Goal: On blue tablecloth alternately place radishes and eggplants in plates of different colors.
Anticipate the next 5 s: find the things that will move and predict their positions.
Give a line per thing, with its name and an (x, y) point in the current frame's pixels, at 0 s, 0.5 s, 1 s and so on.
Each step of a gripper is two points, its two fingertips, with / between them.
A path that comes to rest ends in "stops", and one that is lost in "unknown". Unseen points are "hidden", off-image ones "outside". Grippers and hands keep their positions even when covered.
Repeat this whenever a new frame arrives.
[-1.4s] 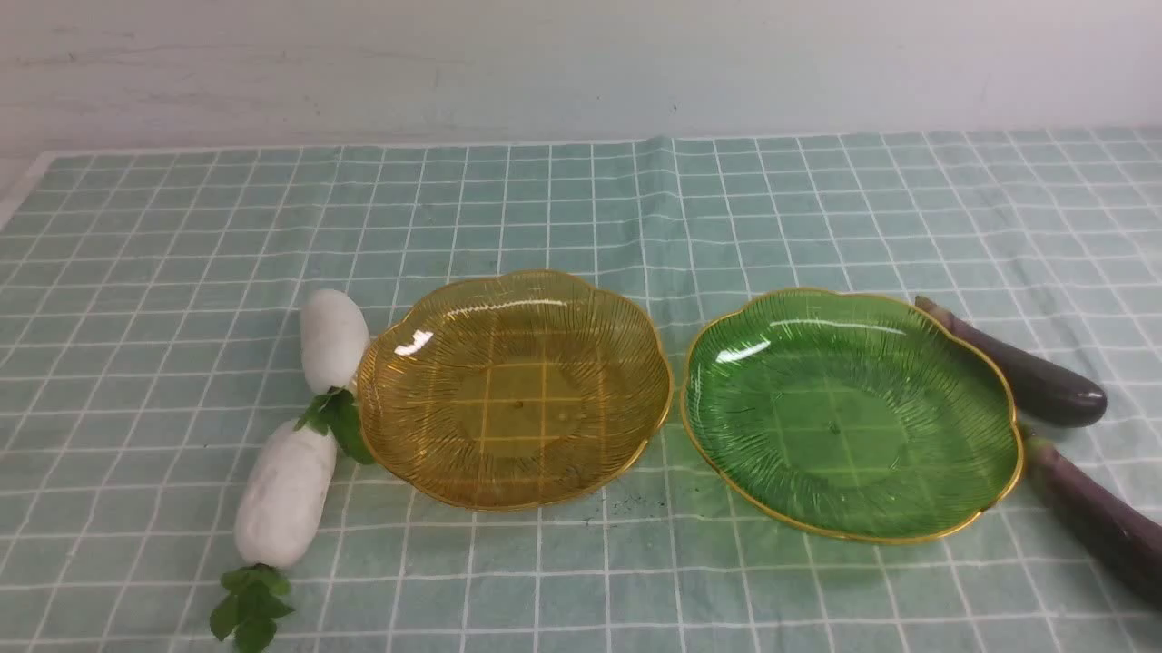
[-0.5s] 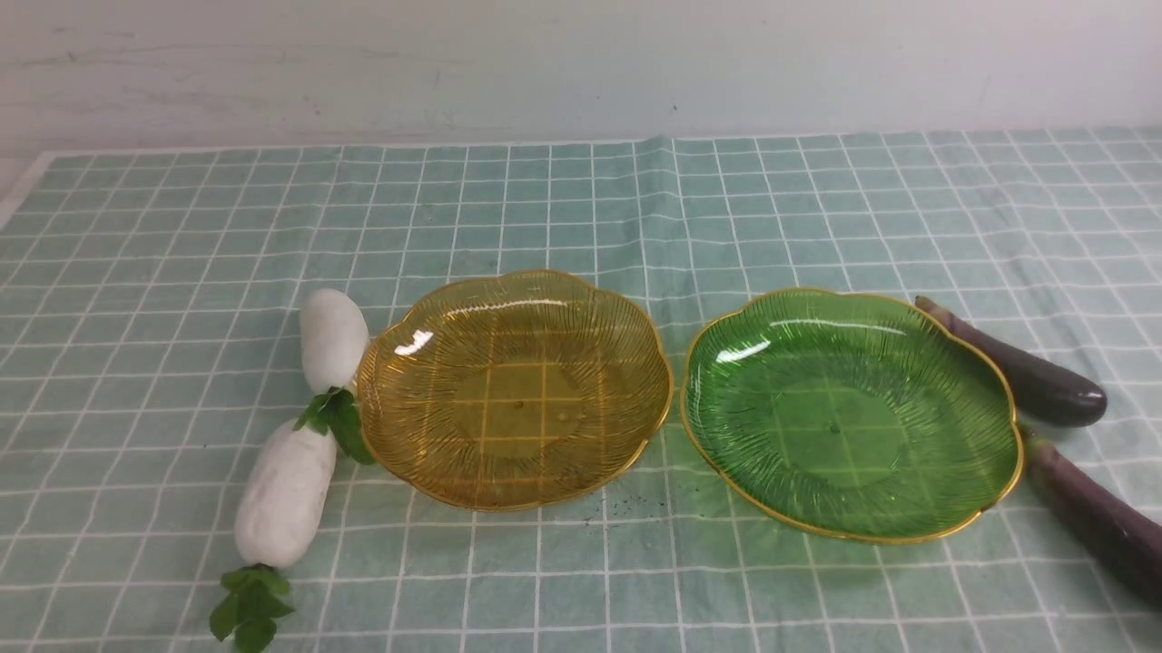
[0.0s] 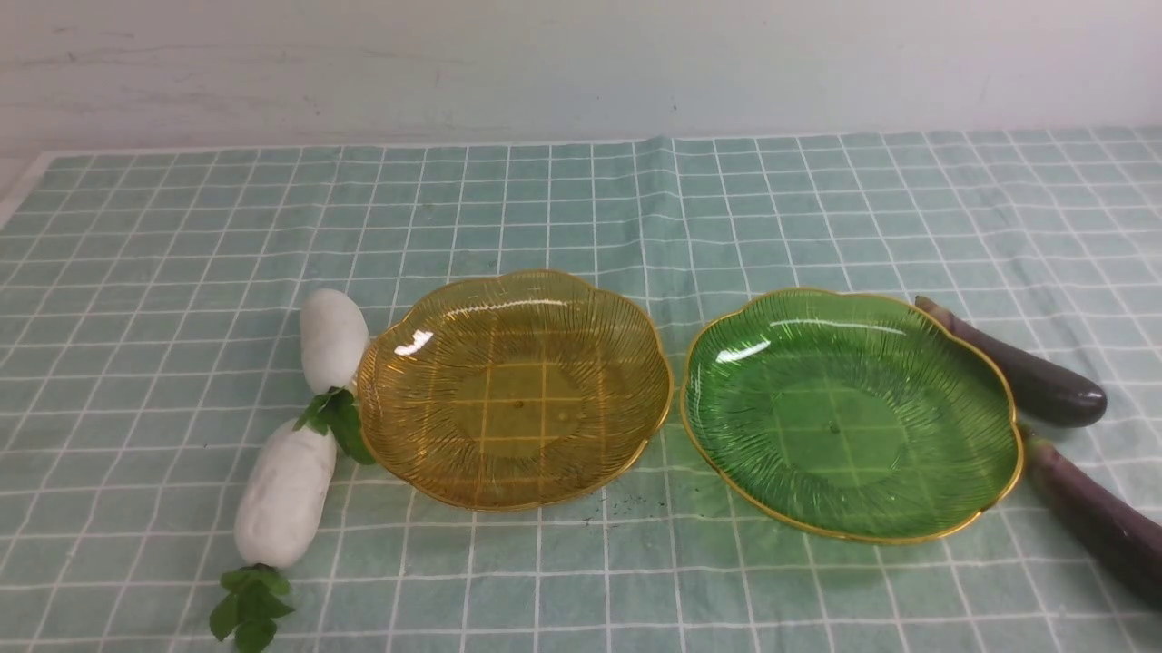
long purple eggplant: (1111, 528) (1111, 528) (1111, 528) (1111, 528) (1111, 528) (1111, 528) (1111, 528) (1111, 528) (1111, 528) (1126, 515) (1133, 372)
robot's left gripper: outside outside outside (133, 612)/(133, 612) (25, 473)/(25, 473) outside (414, 635)/(414, 635) (408, 605)/(408, 605) stops
robot's right gripper: outside outside outside outside outside (998, 456)/(998, 456) (1150, 435)/(1150, 435) (1131, 499)/(1139, 497) (1066, 529)/(1150, 516) (1085, 564)/(1160, 550) (1106, 403)/outside

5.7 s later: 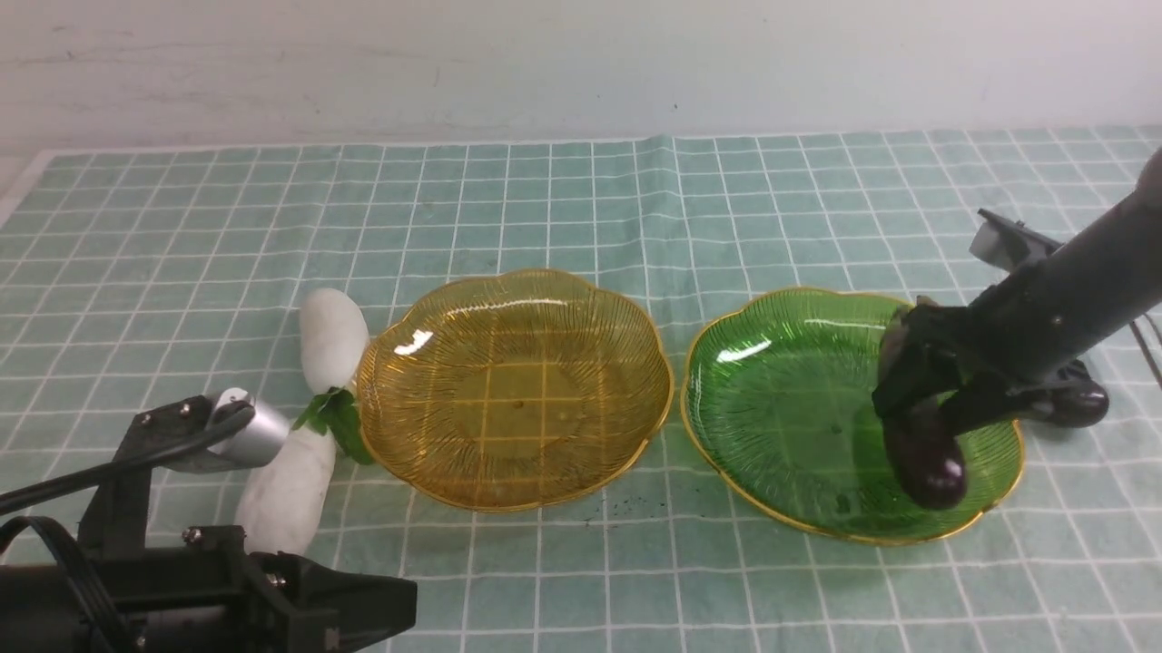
long purple eggplant: (917, 419) (896, 416) (920, 417) (943, 411) (909, 404) (875, 397) (836, 408) (797, 420) (776, 426) stops
dark purple eggplant: (1022, 370) (1022, 370) (1024, 366) (1025, 354) (1018, 341) (1011, 328) (1020, 346) (1028, 365) (1032, 375) (1030, 375) (1065, 370)
green translucent plate: (852, 415) (852, 415) (867, 414) (881, 411) (861, 410) (841, 408) stops
robot's right gripper: (883, 409)/(933, 424) (944, 372)/(1026, 366) (1011, 406)/(1086, 377) (1010, 427)/(1070, 410) (1011, 418)/(1069, 406) (982, 378)/(1038, 379) (969, 418)/(1026, 419) (970, 423)/(1048, 425) (998, 358)/(1081, 357) (997, 338)/(1079, 341) (1013, 384)/(1055, 383)

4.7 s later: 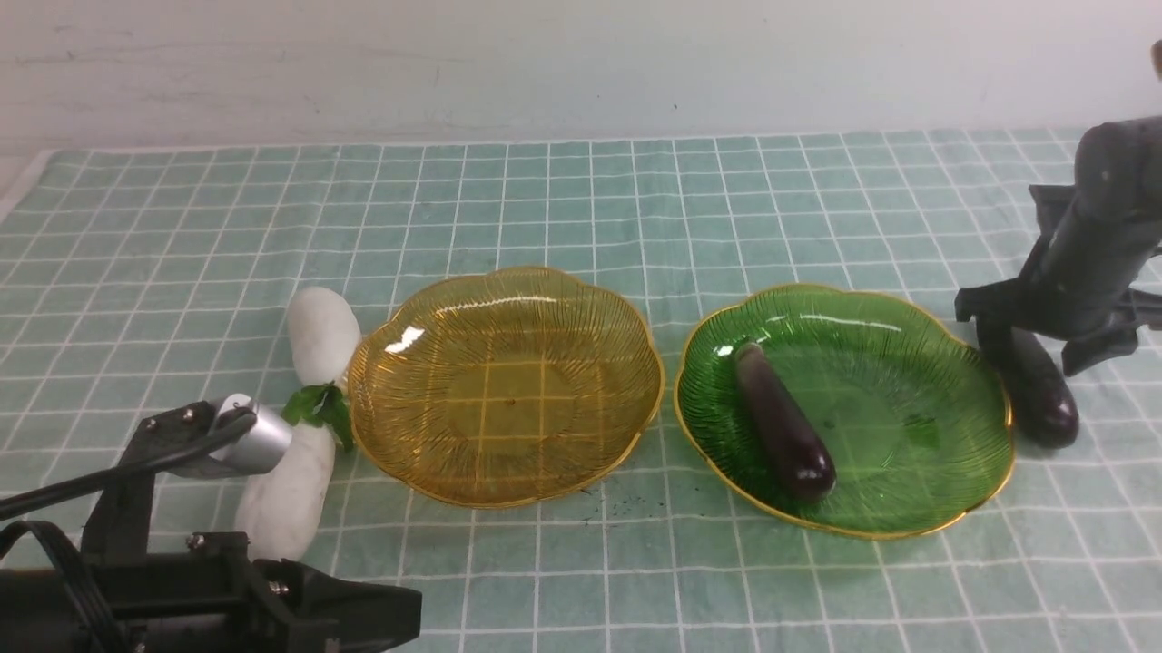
dark purple eggplant: (1029, 375) (1089, 366) (953, 354) (855, 444) stops
white radish with green leaves: (280, 513) (280, 513) (280, 513) (280, 513) (280, 513) (280, 513) (280, 513) (283, 511) (169, 534) (206, 495) (343, 417)
white radish with green leaves: (323, 355) (323, 355) (323, 355) (323, 355) (323, 355) (323, 355) (323, 355) (323, 354) (293, 364) stops
robot's left gripper: (412, 615)/(412, 615) (411, 616)/(411, 616) (397, 614)/(397, 614) (394, 612)/(394, 612) (284, 553)/(306, 556) (173, 501)/(225, 492) (234, 490)/(295, 479) (258, 501)/(327, 493) (193, 557)/(262, 560) (179, 408)/(257, 398) (370, 366)/(426, 344)
robot's right gripper: (991, 369)/(1070, 372) (1047, 359)/(1093, 357) (880, 361)/(922, 354) (818, 415)/(880, 405) (880, 359)/(960, 347) (1014, 526)/(1100, 495) (1042, 613)/(1126, 577) (1026, 585)/(1110, 551) (1025, 585)/(1109, 550) (1009, 557)/(1093, 524) (1001, 554)/(1085, 523)

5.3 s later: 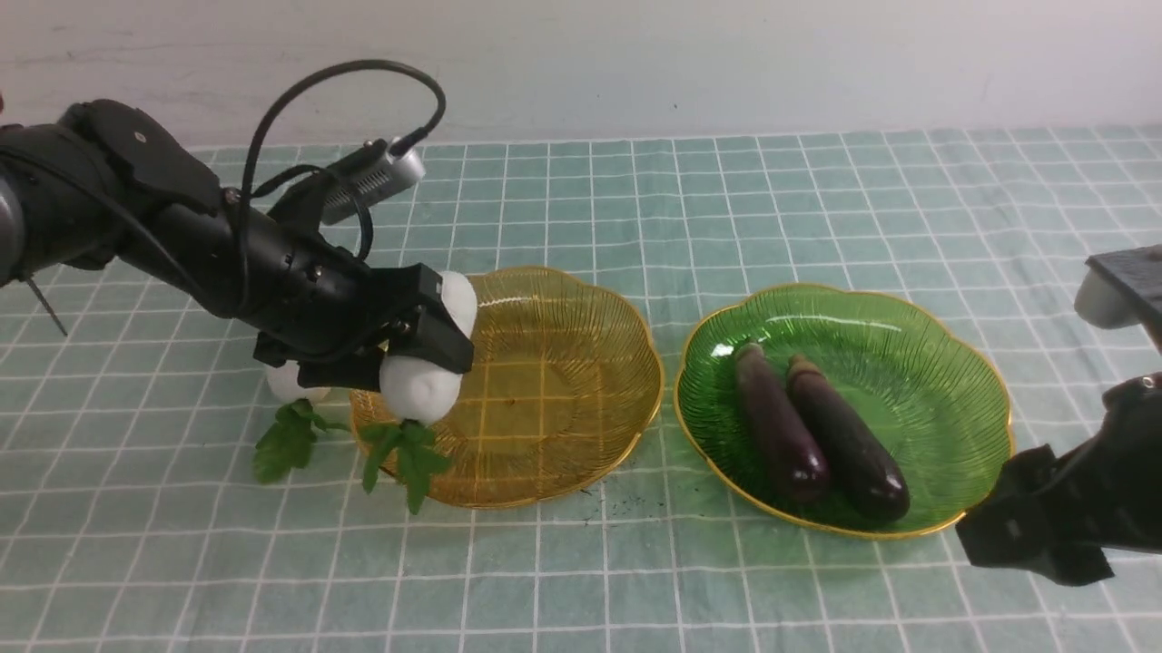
white radish with green leaves: (425, 370) (498, 431) (519, 435) stops
white radish with green leaves: (296, 366) (296, 366) (296, 366) (293, 363) (286, 355) (253, 364) (304, 370) (378, 373) (452, 377) stops
robot's left gripper: (407, 376)/(462, 357) (405, 338)/(462, 326) (231, 305)/(241, 303) (240, 364)/(290, 344) (264, 367)/(324, 336) (250, 388)/(300, 368) (289, 313)/(342, 303) (413, 373)/(463, 378) (418, 373)/(479, 376) (445, 377)/(471, 377) (454, 326)/(454, 326)
robot's right gripper: (980, 543)/(1061, 516) (912, 516)/(949, 500) (891, 538)/(895, 535) (887, 541)/(892, 539) (882, 546)/(887, 544) (886, 563)/(890, 561) (879, 546)/(883, 544) (911, 551)/(915, 548) outside outside outside

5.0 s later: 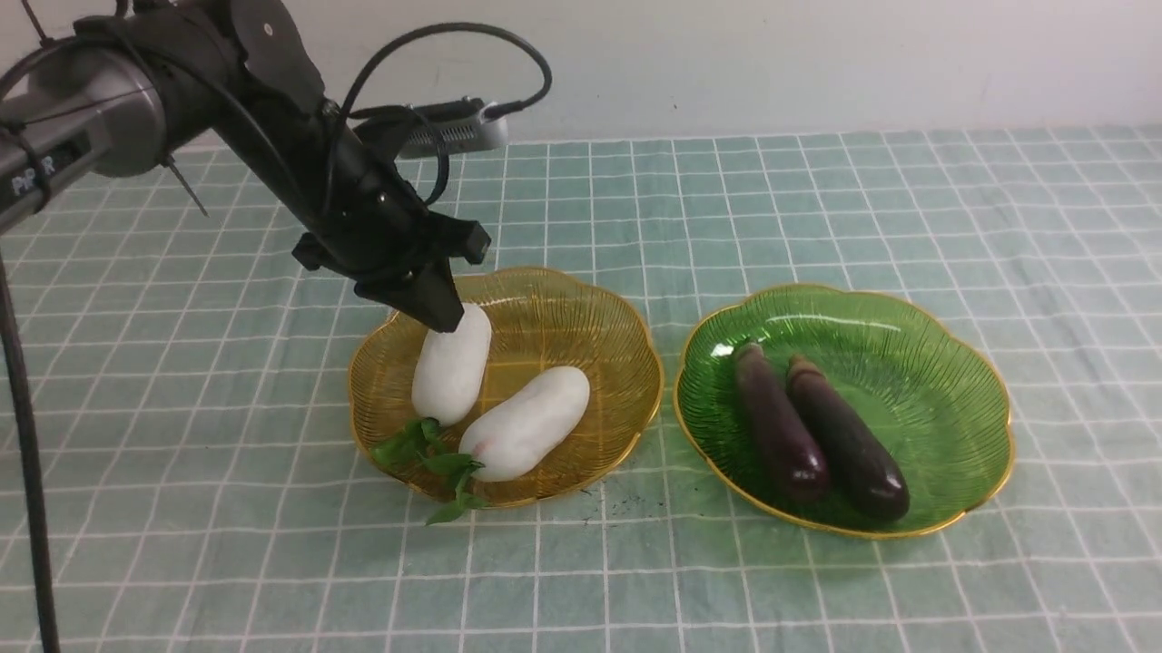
robot's left gripper: (454, 326)/(454, 326) (436, 193)/(436, 193) (425, 157)/(425, 157) (425, 148)/(425, 148) (368, 42)/(368, 42) (78, 41)/(78, 41) outside (90, 579)/(90, 579) (115, 592)/(115, 592) (43, 645)/(43, 645) outside

